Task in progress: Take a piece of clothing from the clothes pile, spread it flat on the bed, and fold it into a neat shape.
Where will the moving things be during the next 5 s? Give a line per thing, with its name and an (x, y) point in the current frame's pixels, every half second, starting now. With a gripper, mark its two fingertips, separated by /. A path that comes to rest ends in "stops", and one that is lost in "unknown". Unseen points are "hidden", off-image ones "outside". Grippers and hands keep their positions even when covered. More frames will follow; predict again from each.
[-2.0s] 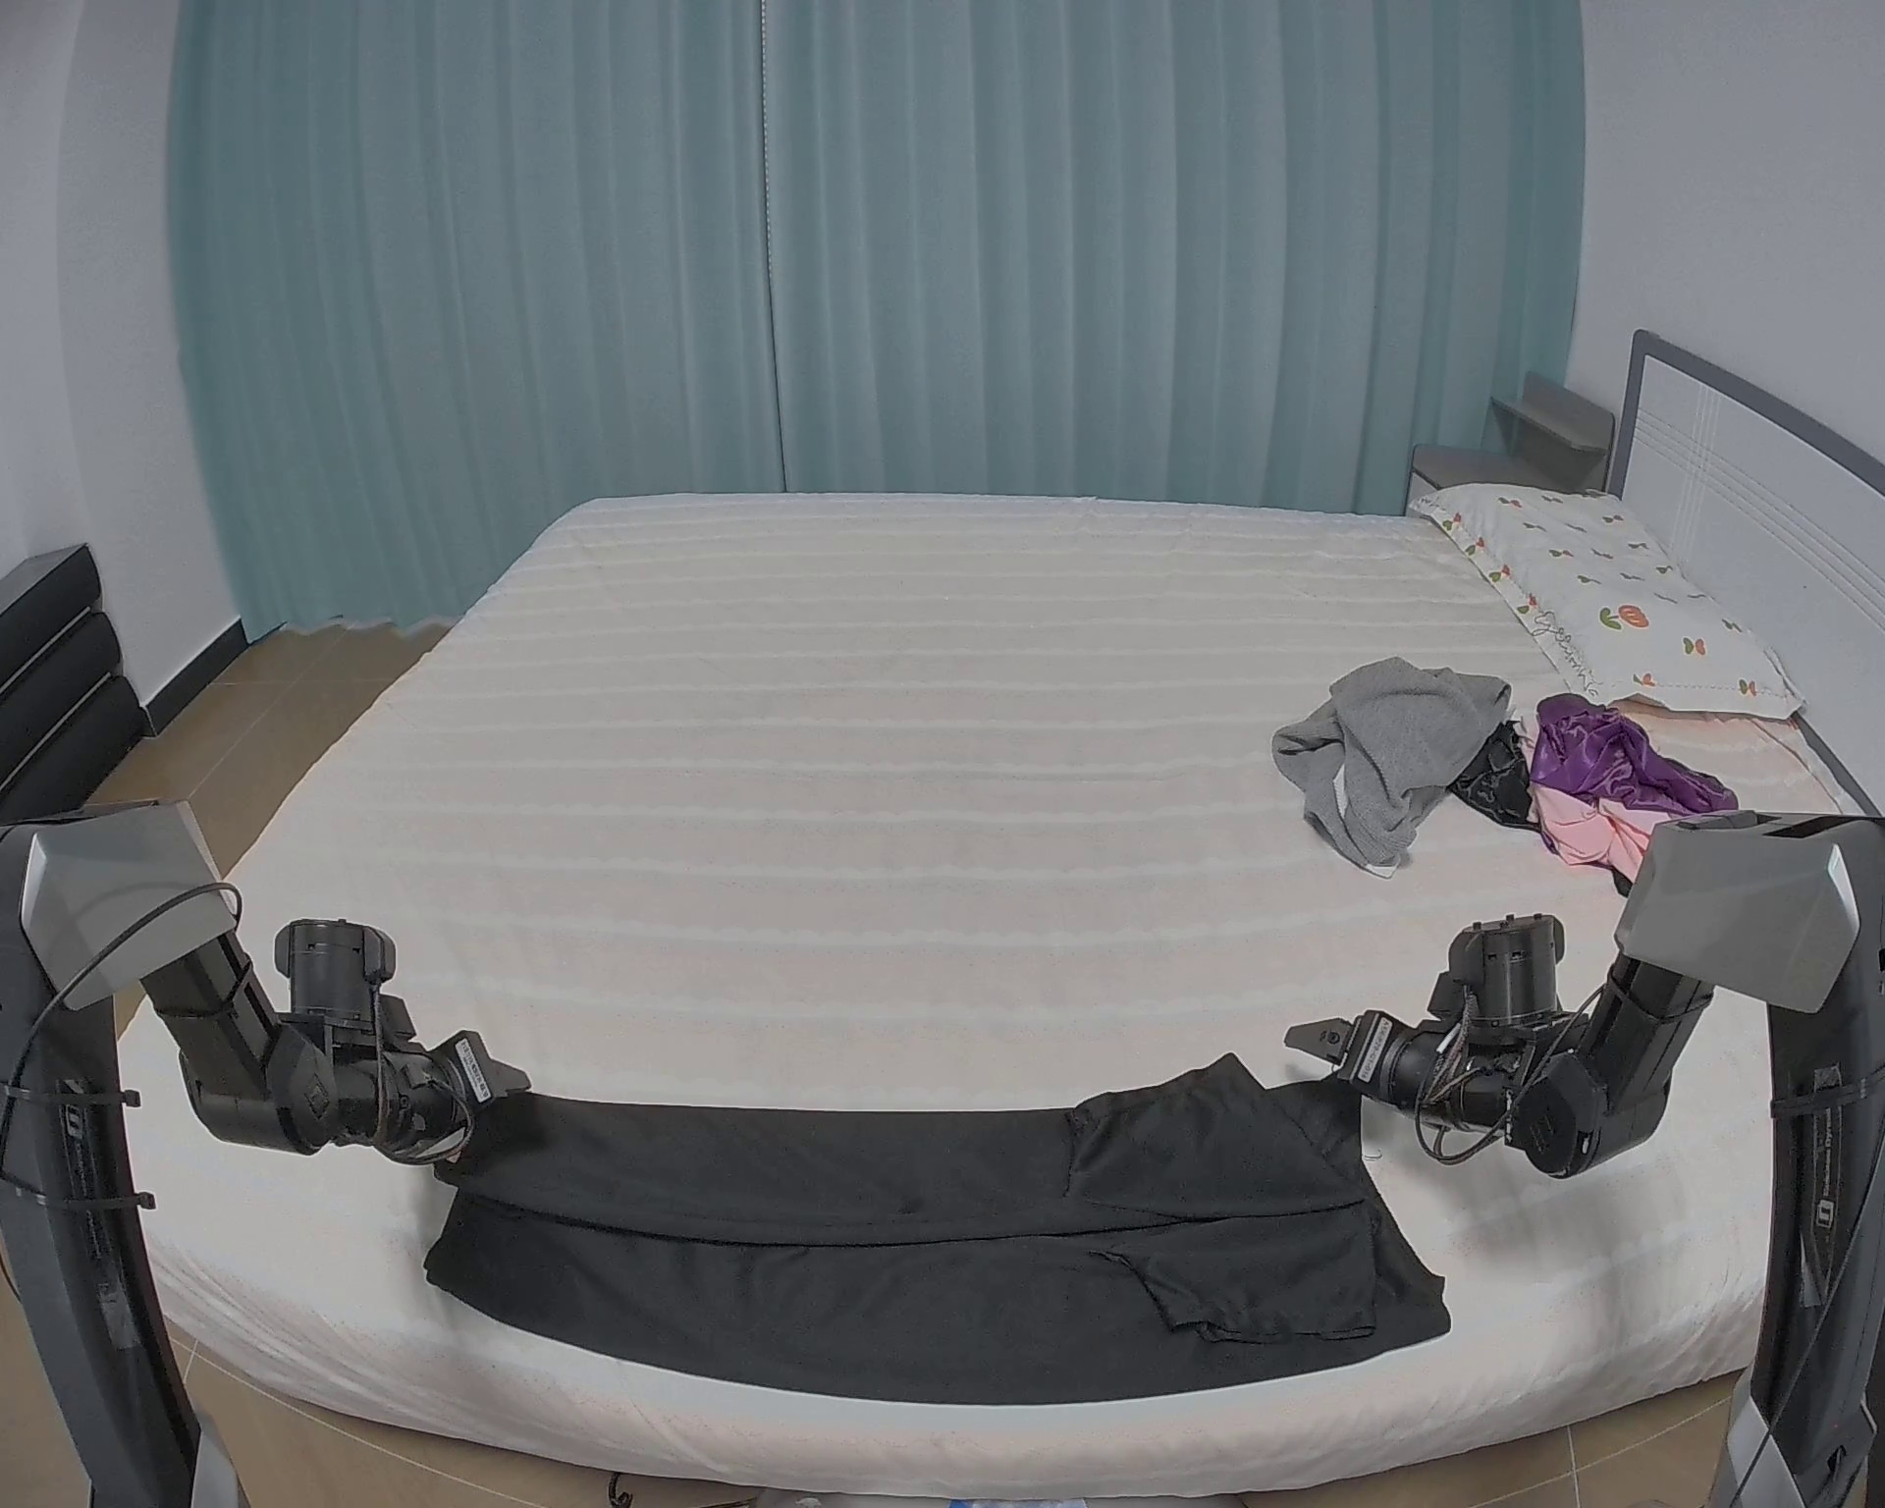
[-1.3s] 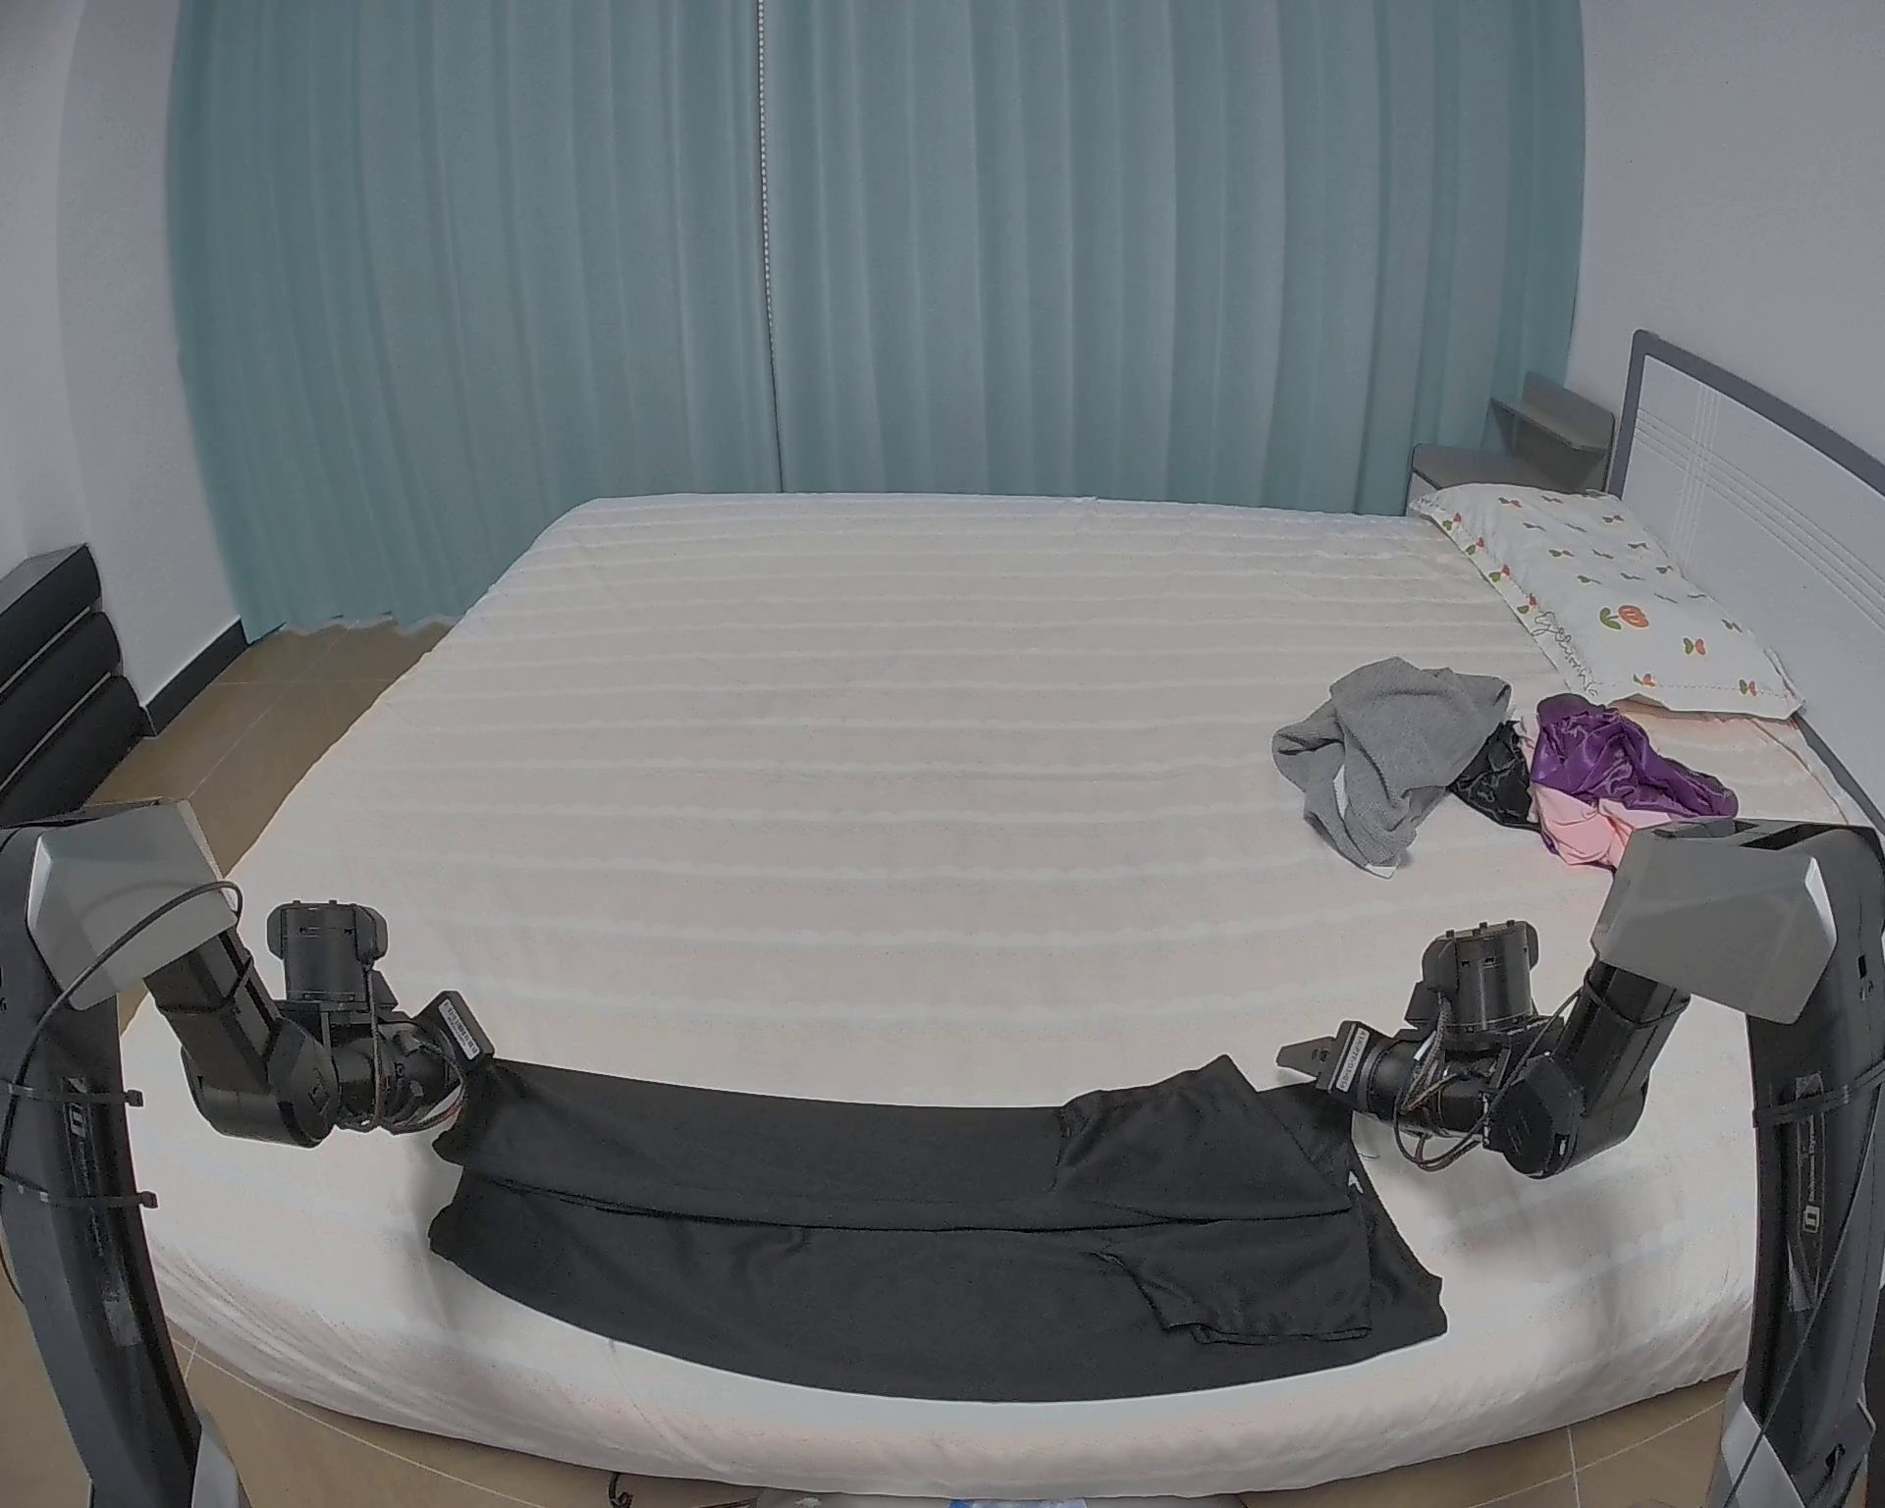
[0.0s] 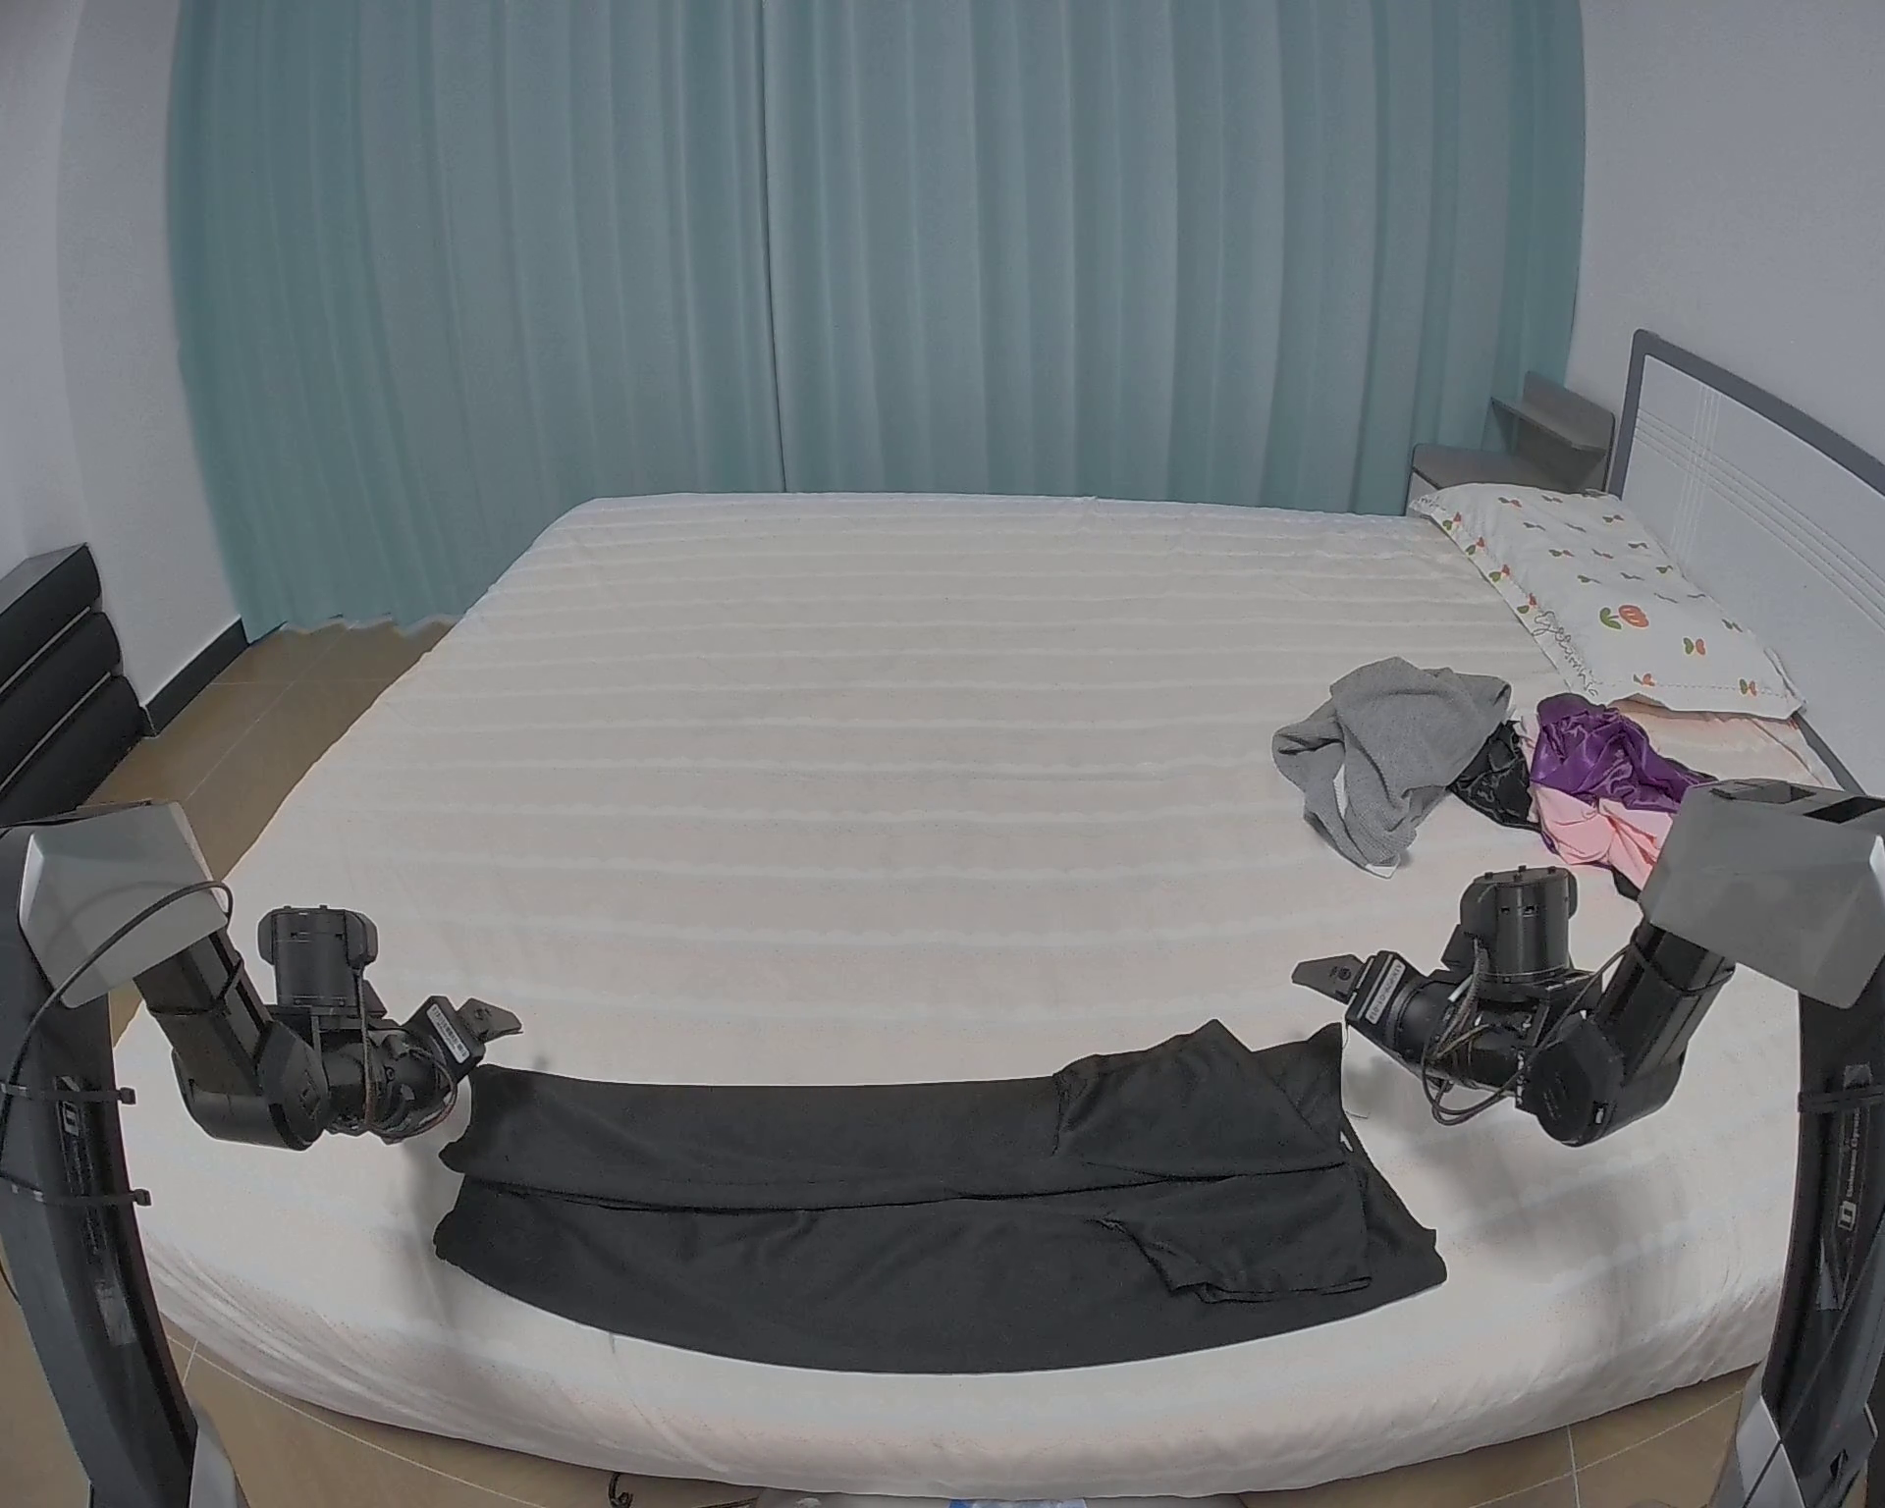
black garment: (951, 1205) (951, 1205) (951, 1205) (953, 1182) (954, 1163) (953, 1163) stops
robot's left gripper: (441, 1100)/(515, 1028) (407, 1142)/(473, 1055) (400, 1167)/(465, 1076) (406, 1196)/(475, 1109) (432, 1219)/(514, 1150) (480, 1202)/(486, 1199) (439, 1213)/(444, 1210) (417, 1250)/(440, 1241) (381, 1184)/(472, 1121) (446, 1079)/(533, 1011) (502, 1036)/(506, 1033)
robot's right gripper: (1301, 976)/(1381, 1038) (1405, 1005)/(1483, 1078) (1411, 1013)/(1489, 1090) (1341, 1033)/(1416, 1110) (1317, 1062)/(1394, 1136) (1316, 1052)/(1393, 1126) (1320, 1052)/(1397, 1126) (1322, 1062)/(1400, 1135) (1318, 1052)/(1395, 1125) (1309, 1028)/(1385, 1103) (1302, 1025)/(1378, 1099)

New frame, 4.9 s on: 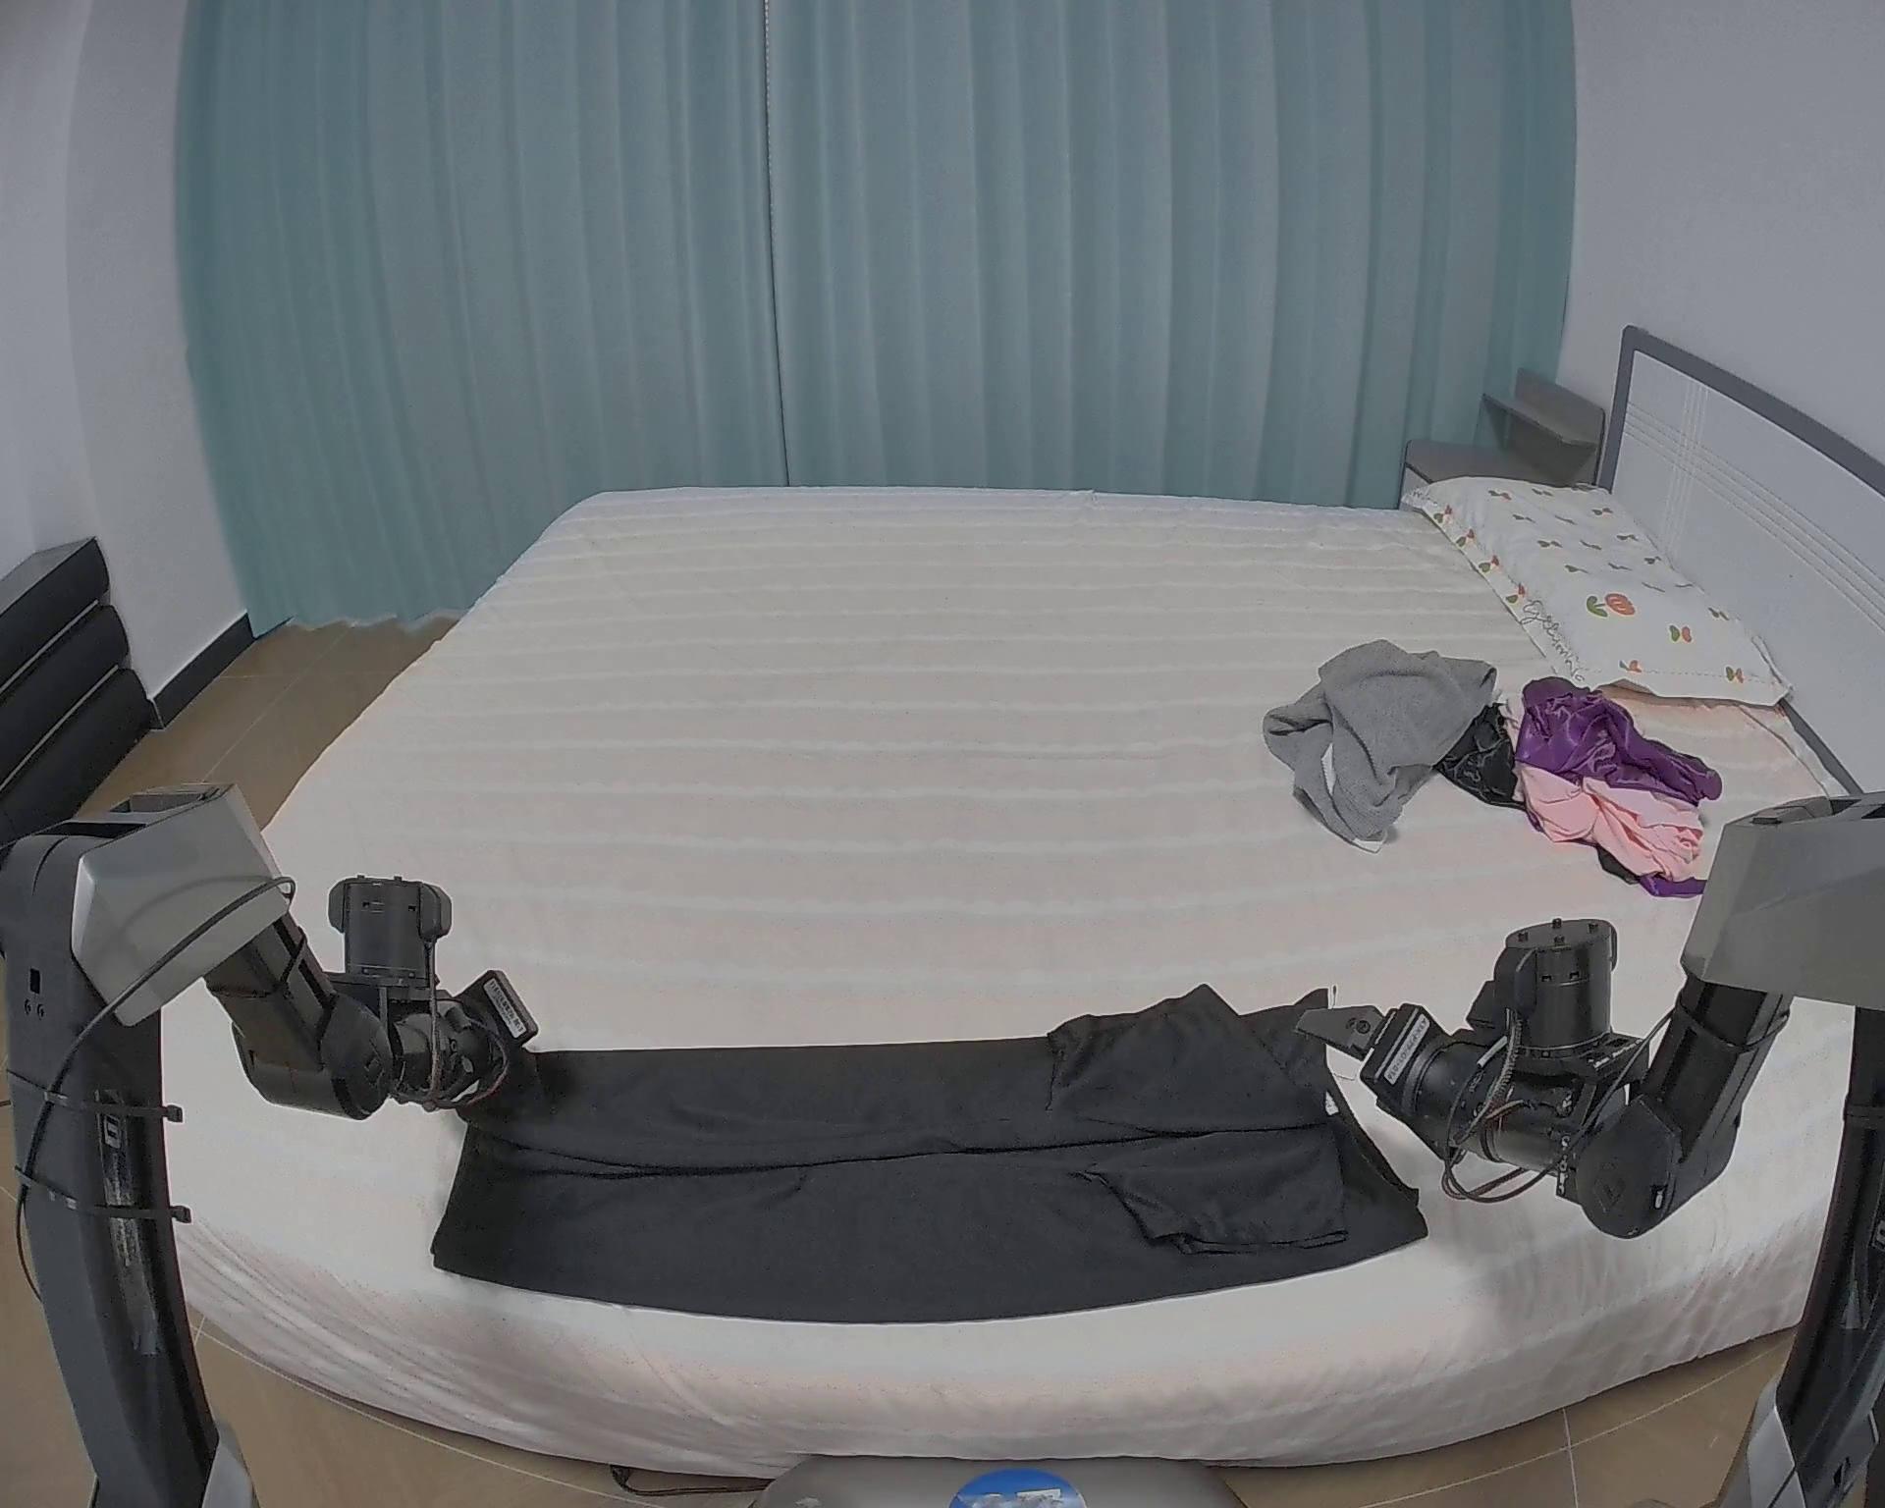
robot's left gripper: (503, 1043)/(516, 1033) (488, 1030)/(492, 1026) (456, 1073)/(525, 993) (455, 1072)/(524, 992) (455, 1074)/(524, 993) (455, 1073)/(524, 992) (451, 1076)/(519, 994) (457, 1078)/(523, 994) (441, 1084)/(507, 1001) (439, 1078)/(506, 997) (456, 1112)/(541, 1067)
robot's right gripper: (1306, 1026)/(1382, 1100) (1291, 1000)/(1367, 1075) (1225, 1002)/(1312, 1053) (1199, 1030)/(1282, 1068) (1267, 1063)/(1272, 1065) (1288, 1073)/(1293, 1075) (1296, 1102)/(1301, 1104) (1258, 1074)/(1349, 1115) (1254, 1100)/(1346, 1170) (1255, 1107)/(1343, 1189) (1259, 1091)/(1342, 1173)

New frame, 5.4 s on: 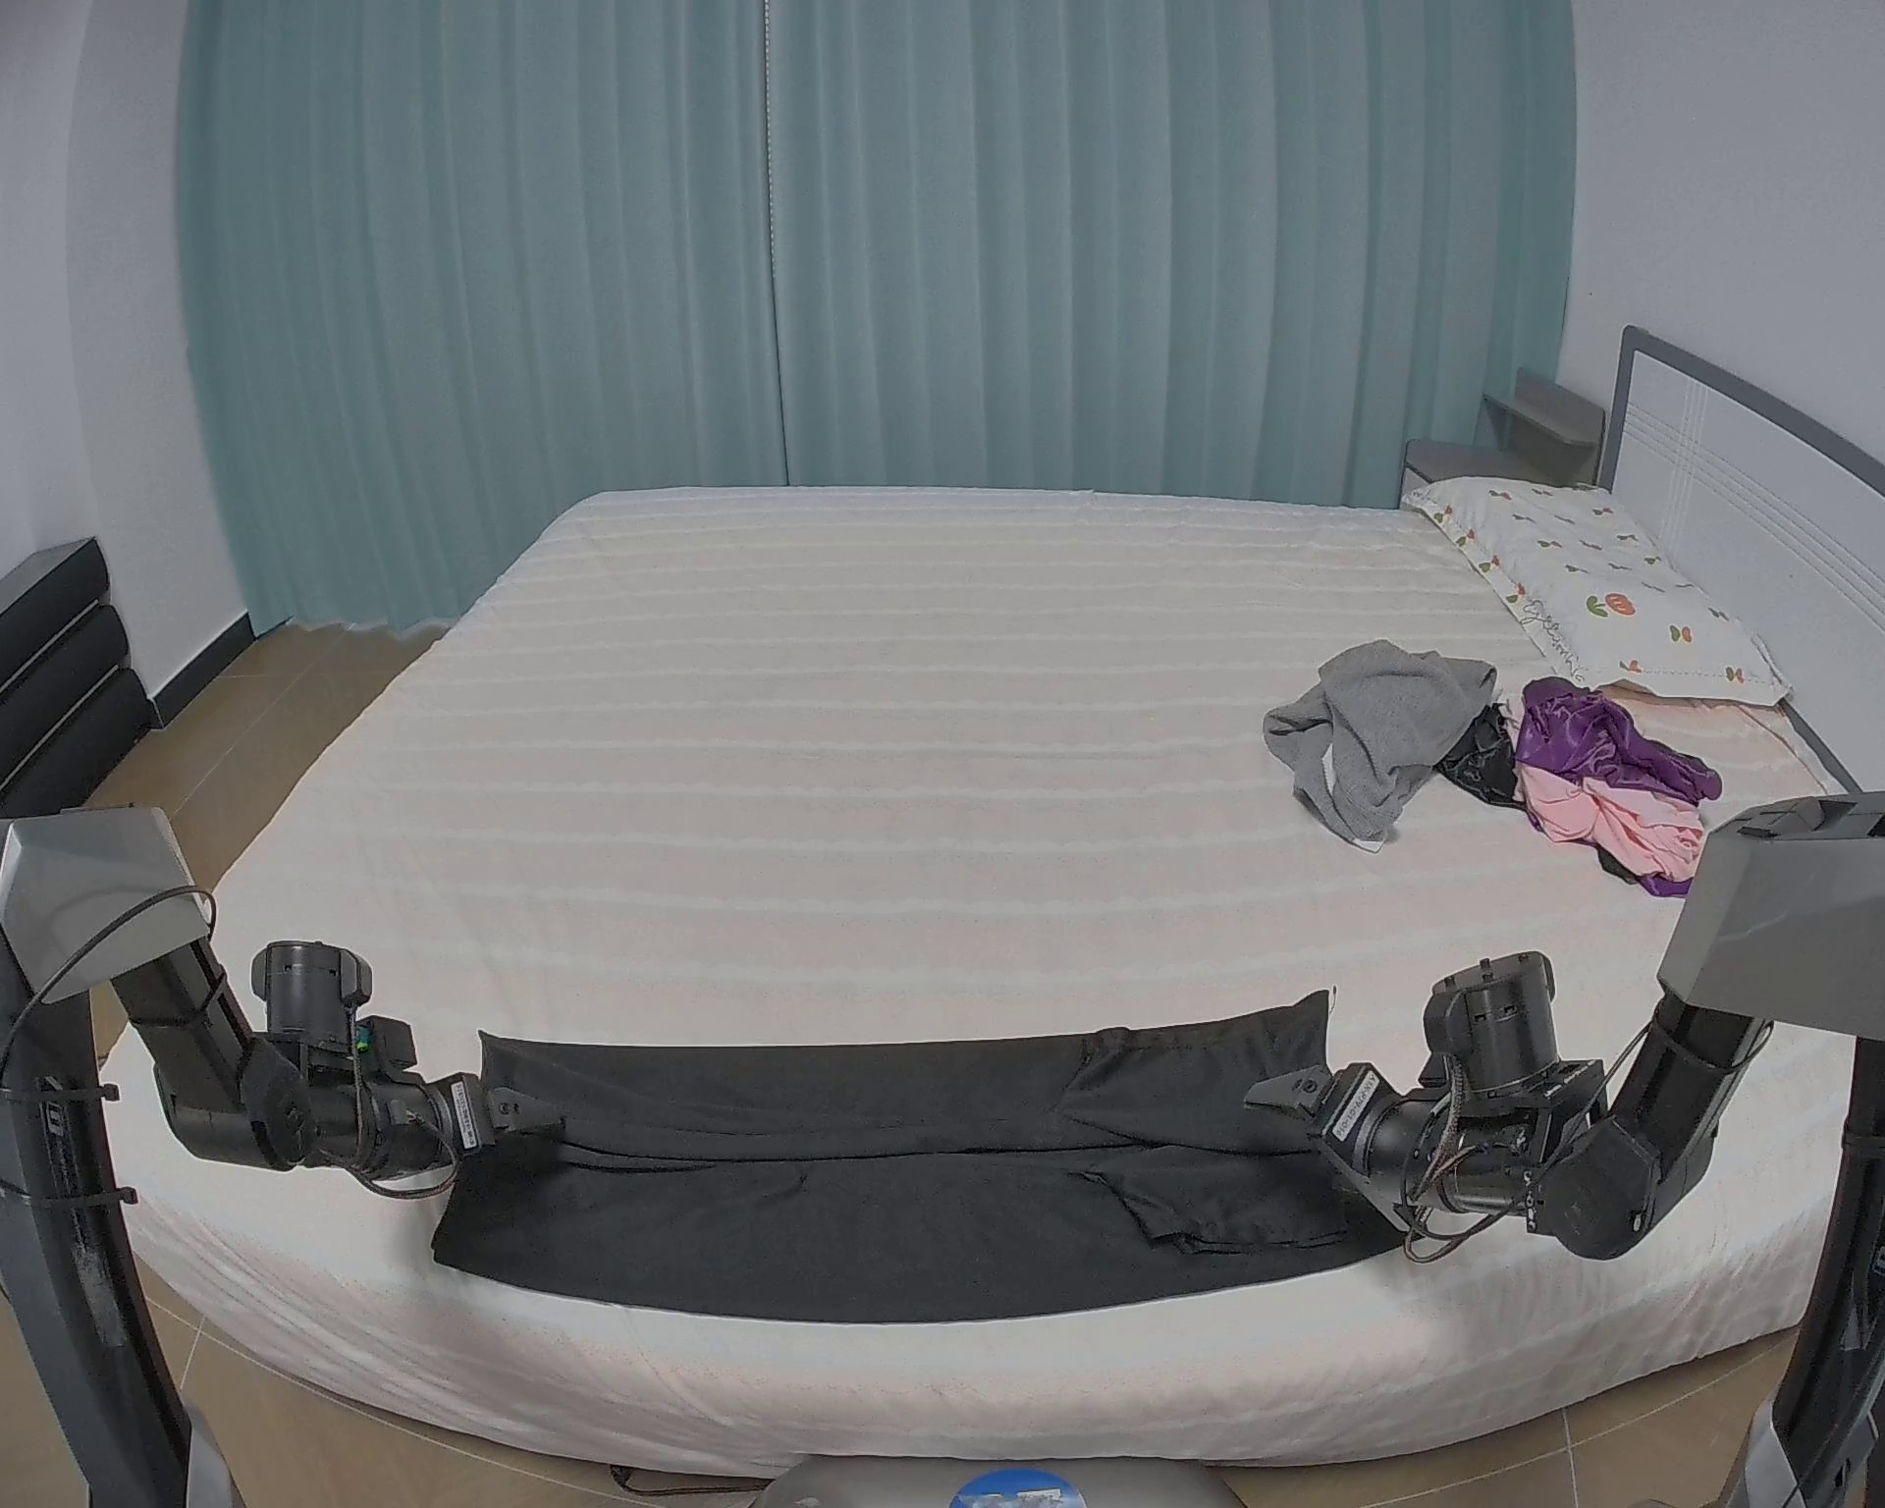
black garment: (934, 1169) (934, 1169) (934, 1169) (934, 1167) (934, 1147) (936, 1131) (921, 1131) (865, 1131) (794, 1129) (722, 1126) (676, 1132)
robot's left gripper: (464, 1146)/(554, 1119) (477, 1135)/(569, 1111) (524, 1140)/(532, 1138) (523, 1148)/(530, 1146) (527, 1137)/(534, 1134) (531, 1126)/(539, 1123) (543, 1108)/(551, 1105) (573, 1070)/(581, 1066) (682, 1059)/(690, 1055) (773, 1025)/(782, 1021) (797, 1028)/(822, 1020)
robot's right gripper: (1255, 1099)/(1338, 1181) (1251, 1097)/(1335, 1178) (1255, 1095)/(1337, 1177) (1286, 1079)/(1363, 1164) (1292, 1079)/(1368, 1164) (1291, 1079)/(1368, 1164) (1292, 1075)/(1368, 1160) (1294, 1067)/(1369, 1153) (1289, 1062)/(1365, 1147) (1271, 1068)/(1350, 1151) (1258, 1079)/(1339, 1159)

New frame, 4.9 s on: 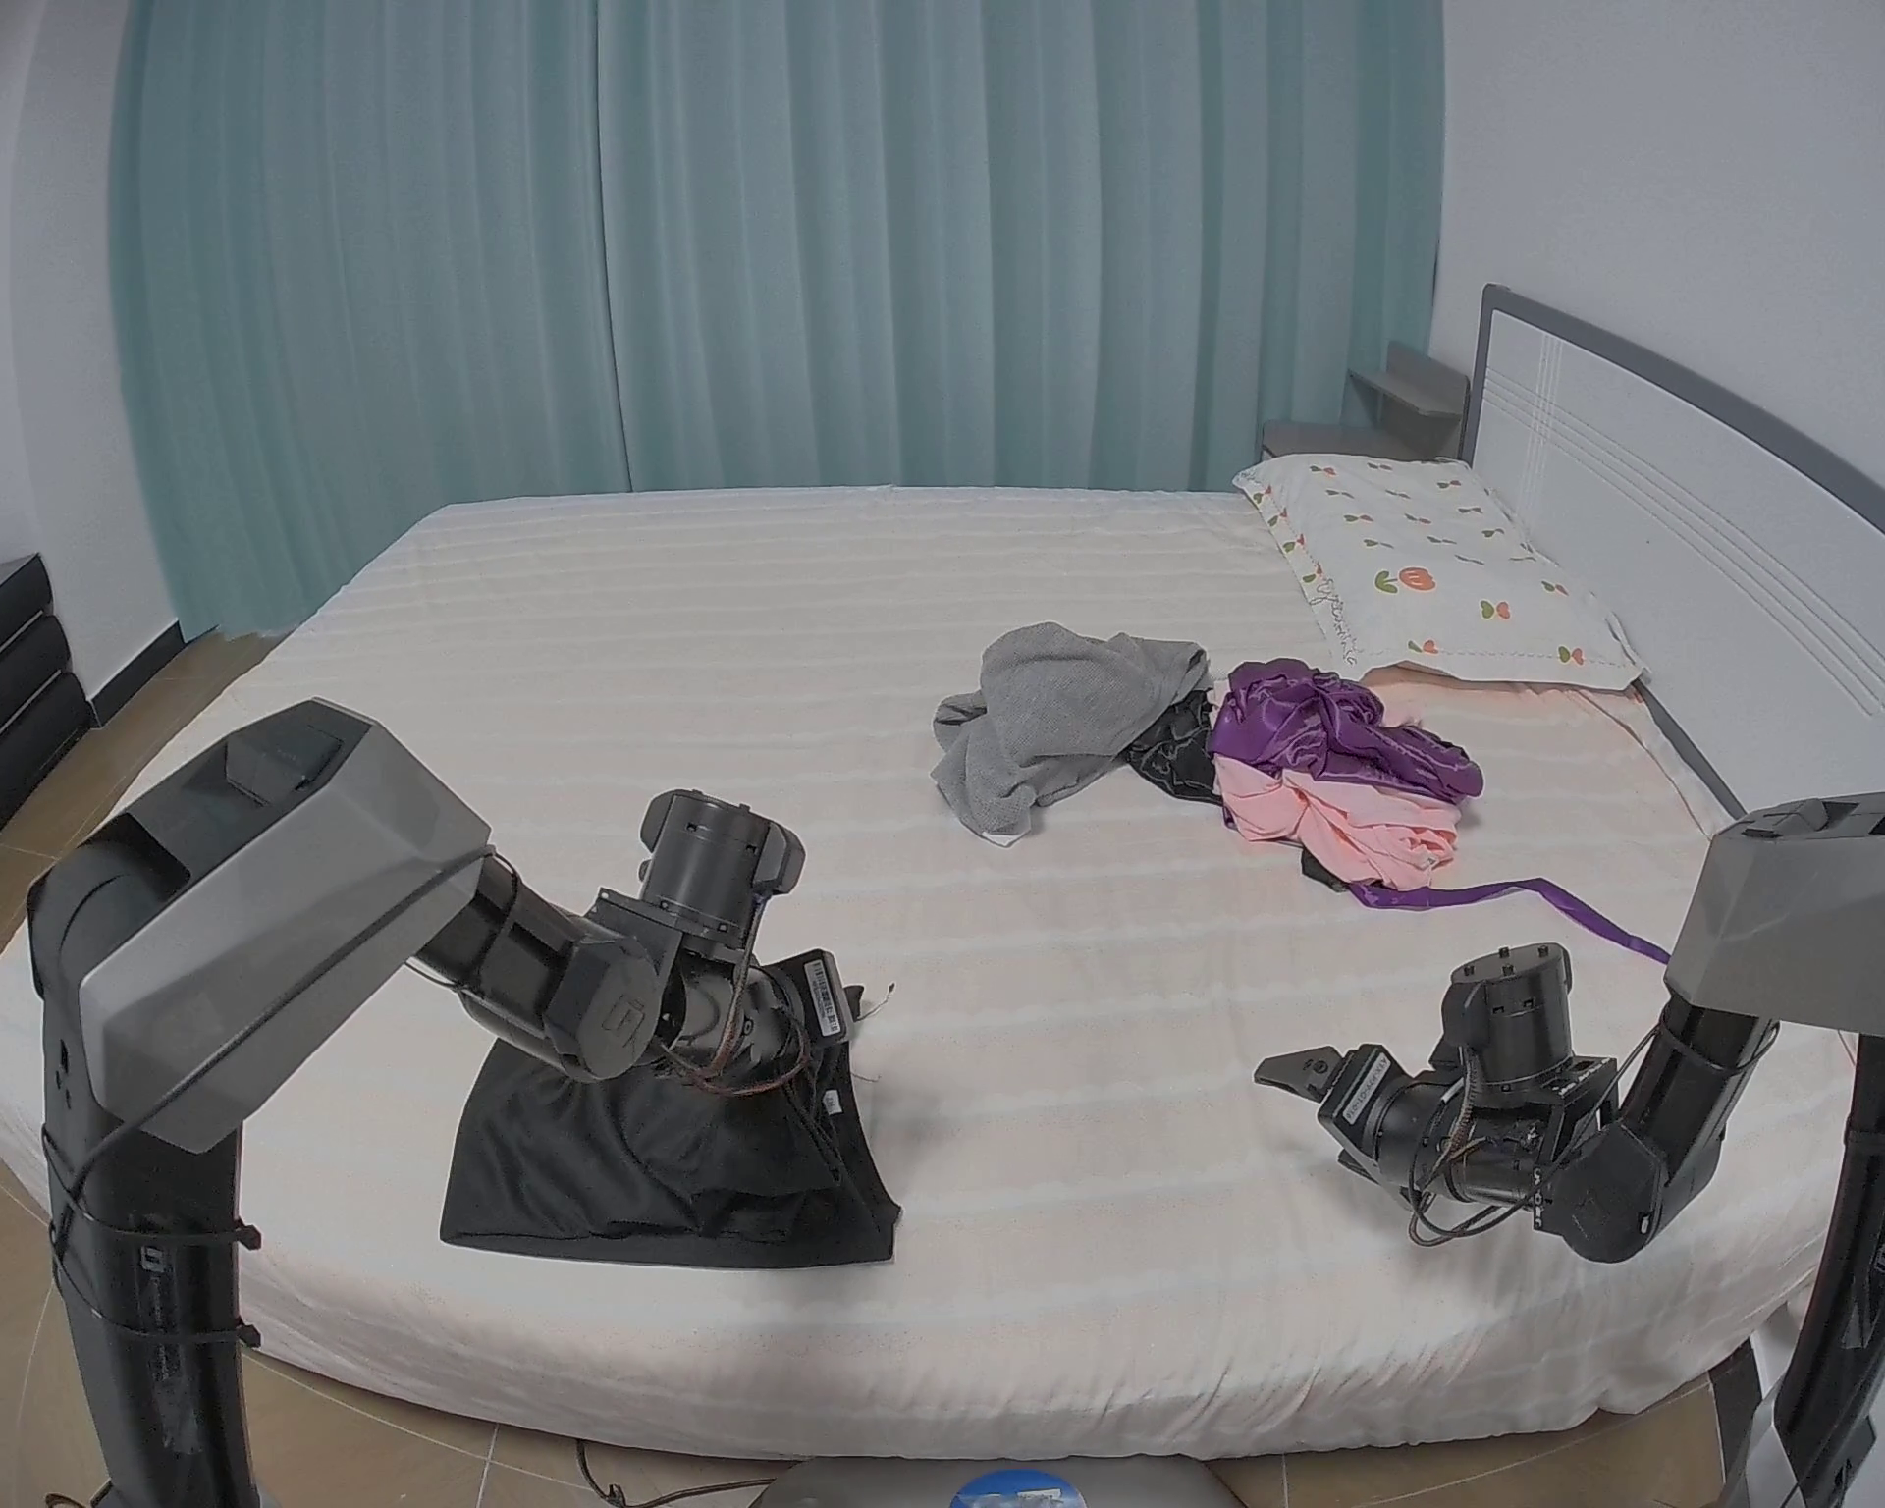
black garment: (674, 1131) (683, 1134) (683, 1131) (727, 1132) (843, 1137) (969, 1143) (972, 1152) stops
robot's left gripper: (799, 1028)/(810, 1025) (757, 1036)/(884, 977) (667, 1054)/(764, 959) (613, 1088)/(689, 985) (595, 1093)/(665, 989) stops
robot's right gripper: (1263, 1074)/(1343, 1156) (1247, 1094)/(1333, 1168) (1181, 1085)/(1276, 1145) (1058, 1058)/(1159, 1105) (1030, 1109)/(1137, 1140) (1059, 1125)/(1173, 1137) (1091, 1151)/(1202, 1160) (1161, 1178)/(1168, 1178) (1206, 1193)/(1212, 1193) (1223, 1211)/(1254, 1208) (1153, 1059)/(1255, 1094)

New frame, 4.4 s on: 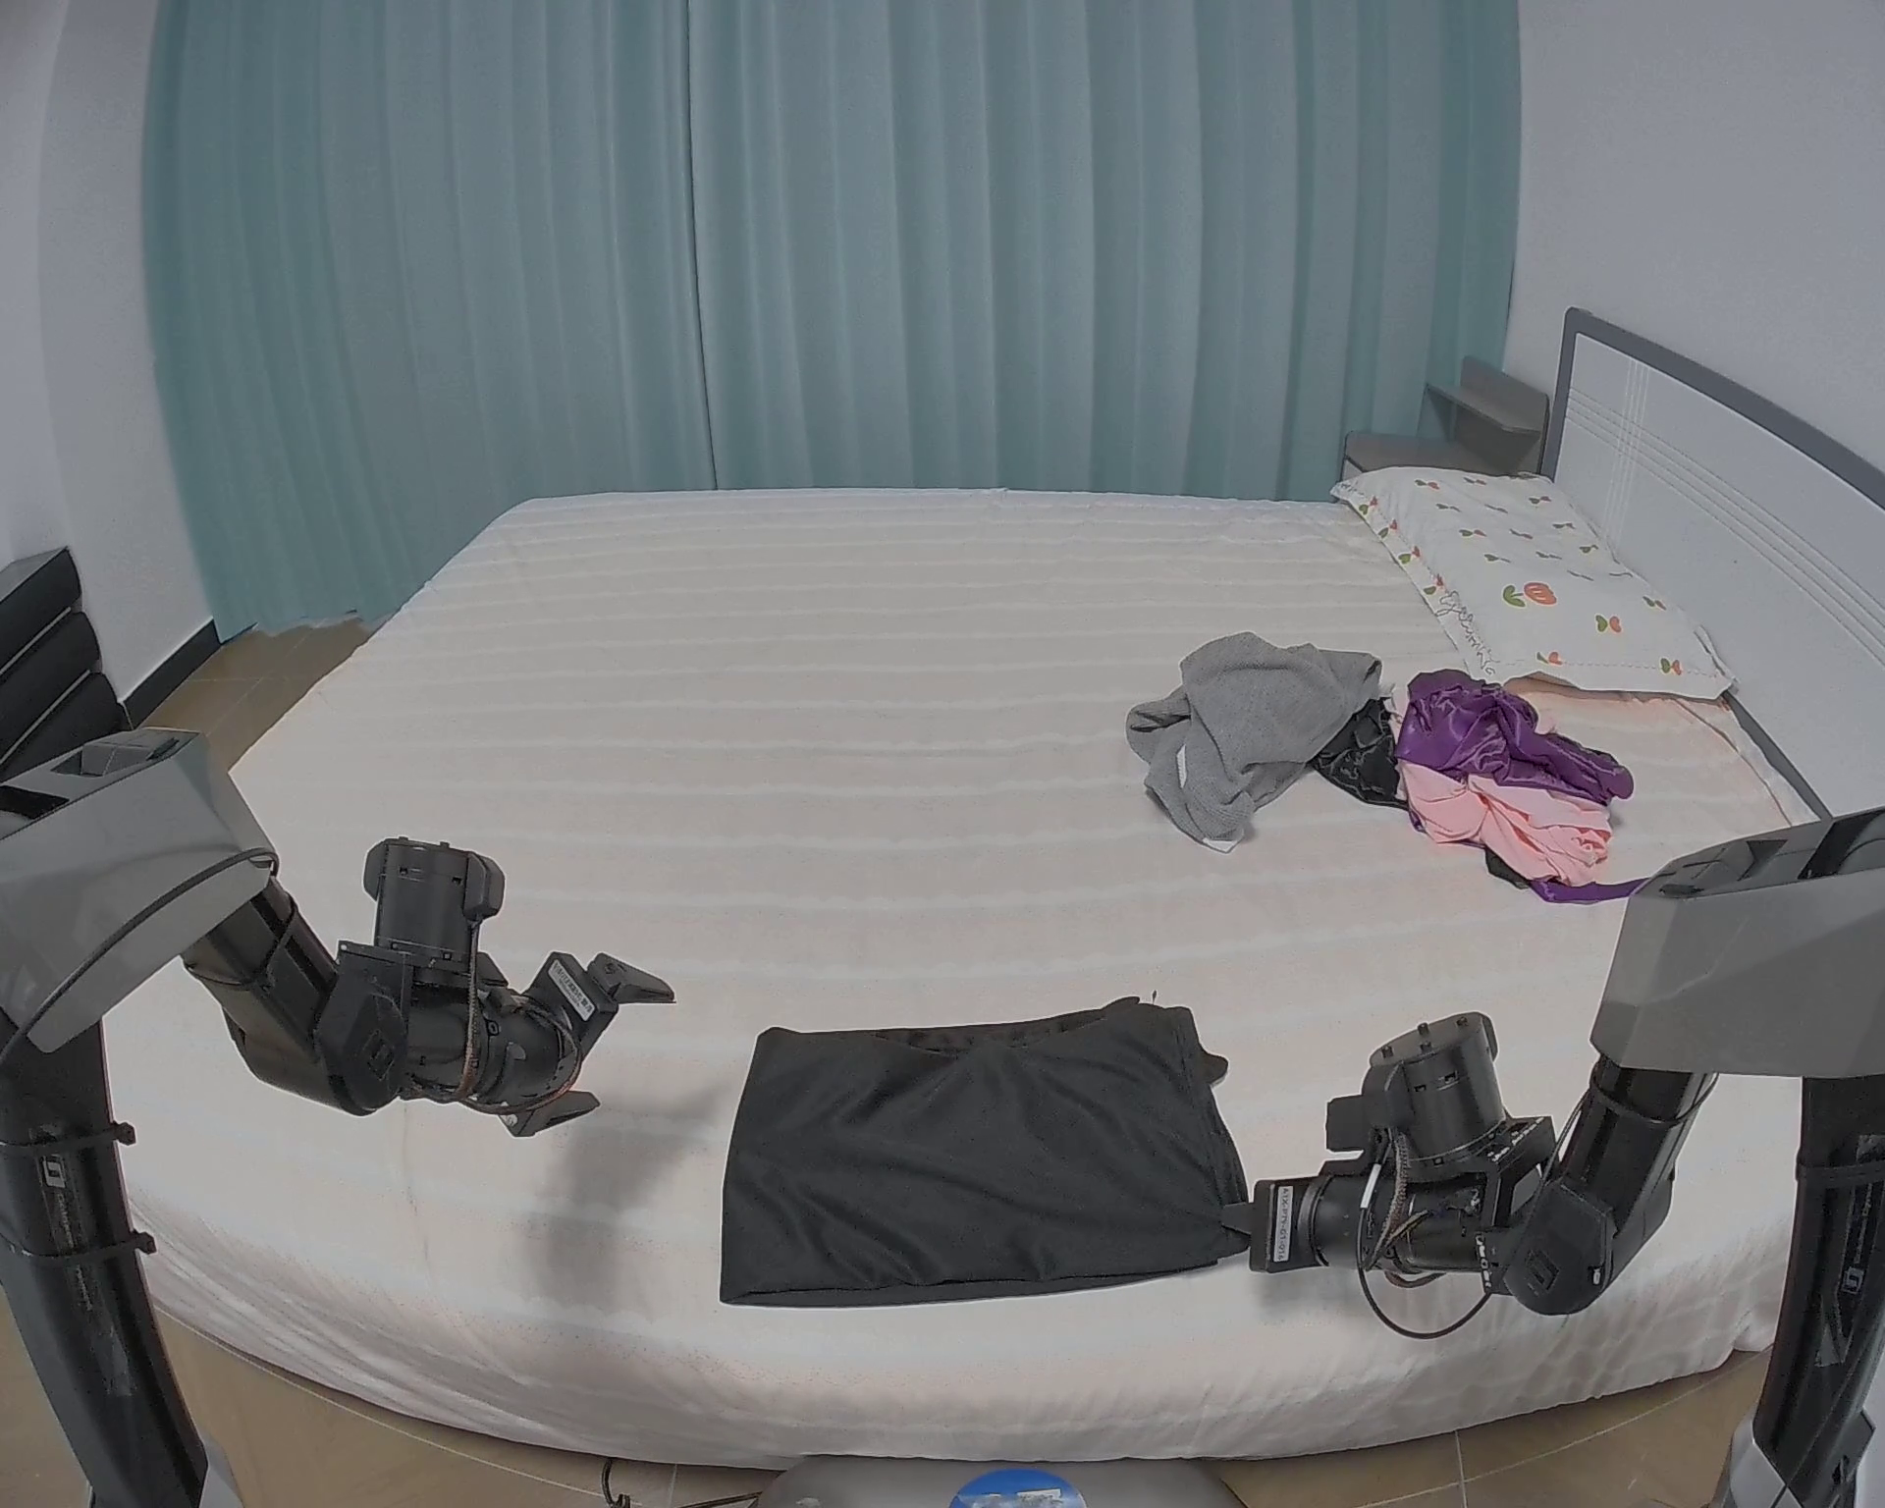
robot's left gripper: (596, 1099)/(668, 998) (596, 1102)/(669, 1001) (592, 1107)/(669, 1012) (597, 1107)/(677, 1013) (669, 1050)/(766, 973) (742, 1065)/(843, 1005) (748, 1045)/(754, 1041) (719, 1034)/(725, 1030) (670, 1074)/(764, 999) (637, 1098)/(721, 1008) (625, 1093)/(707, 1000)
robot's right gripper: (1230, 1213)/(1240, 1212) (1160, 1076)/(1263, 1107) (1125, 997)/(1220, 1046) (1166, 1010)/(1171, 1013) (1206, 994)/(1211, 997) (1205, 998)/(1210, 1002) (1206, 996)/(1211, 999) (1199, 990)/(1204, 993) (1156, 981)/(1240, 1037) (1165, 1128)/(1265, 1175) (1153, 1171)/(1255, 1211)

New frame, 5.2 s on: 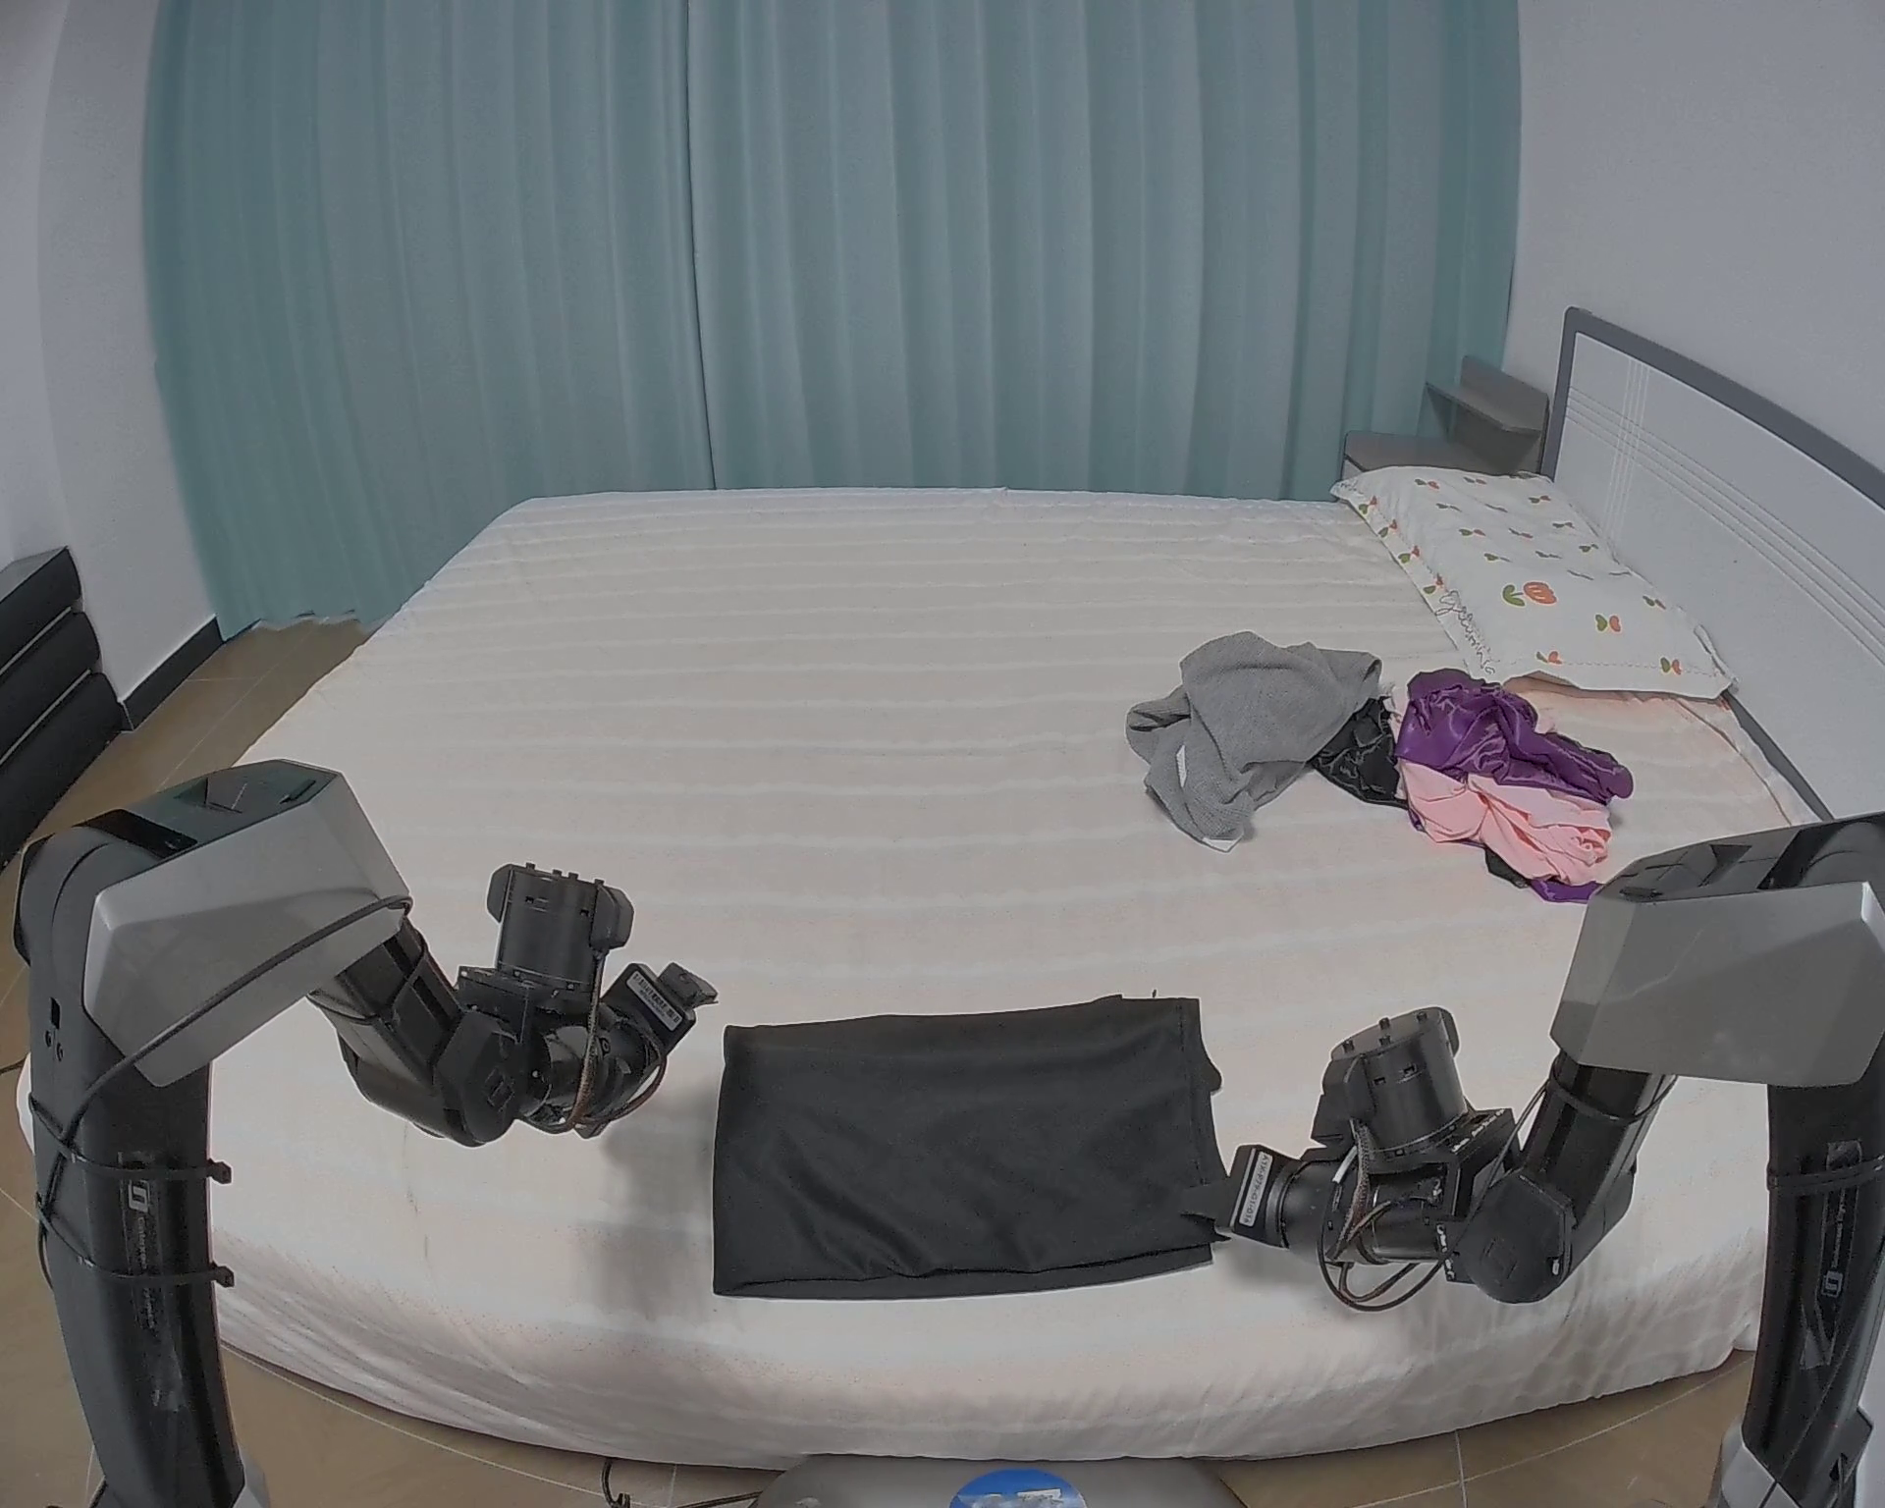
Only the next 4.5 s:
robot's left gripper: (624, 1092)/(707, 998) (624, 1093)/(706, 1000) (624, 1094)/(707, 1001) (625, 1102)/(708, 1009) (629, 1110)/(713, 1018) (629, 1111)/(713, 1019) (628, 1111)/(713, 1019) (631, 1114)/(716, 1023) (658, 1121)/(755, 1053) (668, 1154)/(771, 1097)
robot's right gripper: (1188, 1198)/(1227, 1213) (1219, 1215)/(1225, 1217) (1213, 1212)/(1244, 1221) (1153, 1040)/(1252, 1089) (1146, 983)/(1238, 1039) (1151, 1001)/(1186, 1021) (1176, 1011)/(1181, 1014) (1148, 965)/(1237, 1033) (1140, 999)/(1225, 1081) (1149, 996)/(1226, 1085)

